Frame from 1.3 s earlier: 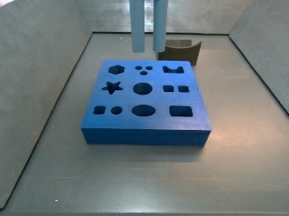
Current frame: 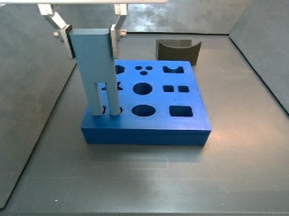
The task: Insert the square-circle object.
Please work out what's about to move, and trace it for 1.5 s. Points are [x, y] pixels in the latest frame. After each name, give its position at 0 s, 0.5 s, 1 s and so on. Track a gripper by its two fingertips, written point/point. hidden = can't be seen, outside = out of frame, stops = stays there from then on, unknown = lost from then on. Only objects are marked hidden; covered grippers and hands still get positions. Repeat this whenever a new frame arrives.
light blue square-circle peg: [98, 72] [98, 71] [100, 78] [101, 90]
robot gripper: [74, 58]/[116, 58] [73, 57]/[115, 57] [77, 63]/[118, 64] [79, 74]/[119, 76]

